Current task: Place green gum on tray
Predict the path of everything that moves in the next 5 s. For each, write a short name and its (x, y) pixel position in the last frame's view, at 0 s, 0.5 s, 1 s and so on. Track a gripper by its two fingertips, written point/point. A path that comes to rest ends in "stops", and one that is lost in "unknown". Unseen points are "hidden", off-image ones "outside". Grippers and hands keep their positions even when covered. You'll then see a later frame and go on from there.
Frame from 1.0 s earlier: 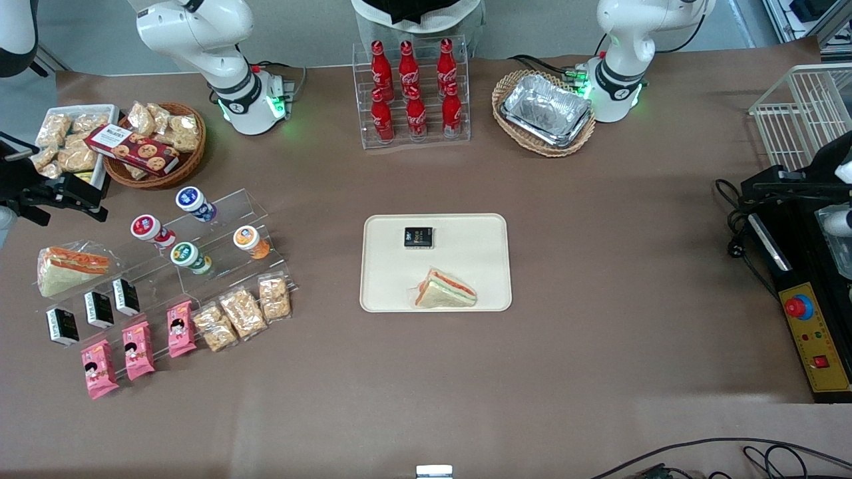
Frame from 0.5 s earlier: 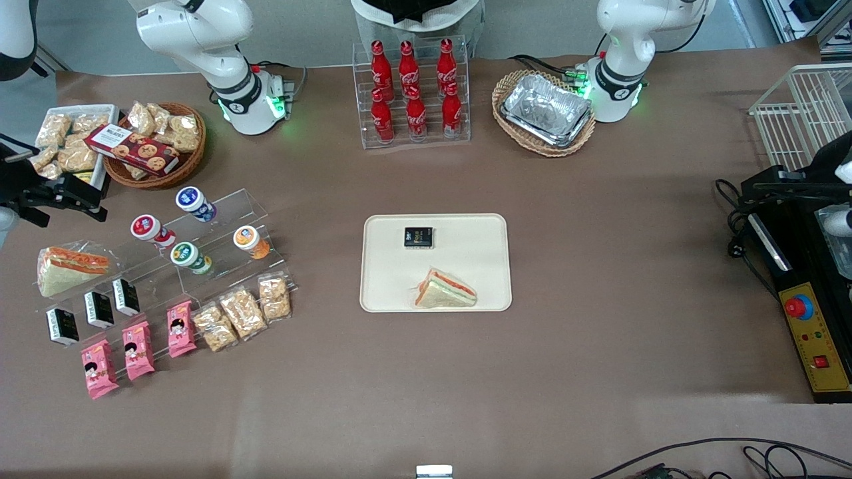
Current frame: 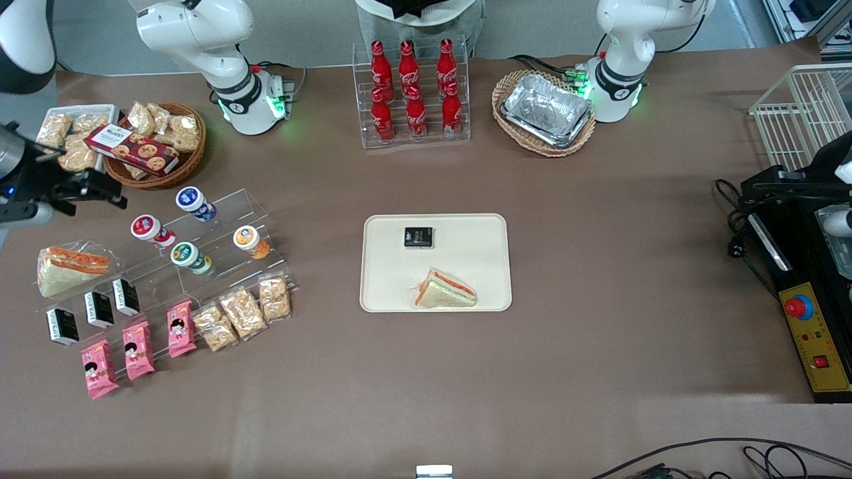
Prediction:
green gum bottle: (190, 258) (190, 258) (190, 258) (190, 258) (190, 258) (190, 258) (189, 259) (184, 262) (130, 242) (165, 214) (311, 205)
gripper: (79, 212)/(125, 205) (96, 196)/(140, 189) (116, 229)/(159, 223) (144, 259)/(183, 254) (160, 258)/(197, 253) (166, 257)/(202, 253) (179, 261)/(201, 259) (174, 265)/(197, 262) (112, 242)/(140, 237) (145, 208)/(175, 206) (293, 200)/(319, 201)

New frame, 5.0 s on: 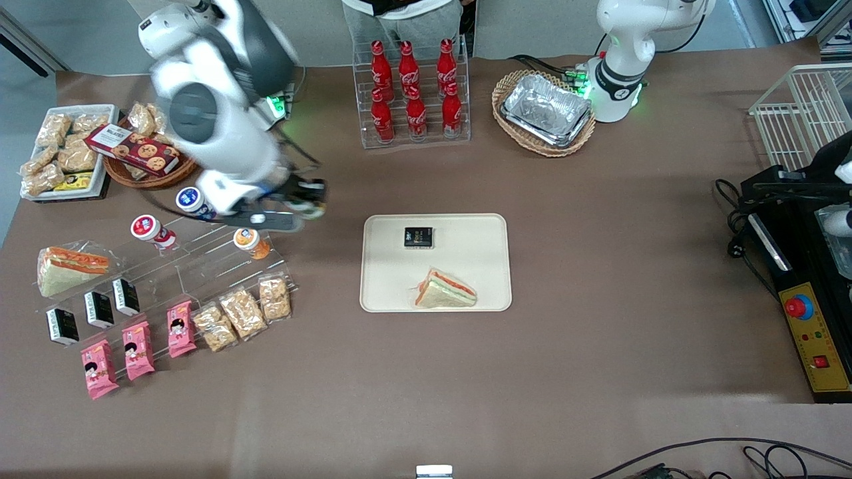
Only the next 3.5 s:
green gum bottle: (309, 205) (353, 213) (381, 222) stops
gripper: (287, 199)/(314, 201) (352, 205)/(374, 207) (372, 219)/(392, 221) (372, 225)/(403, 228) (368, 227)/(401, 230) (300, 210)/(339, 213) (185, 213)/(226, 212) (120, 224)/(166, 221)

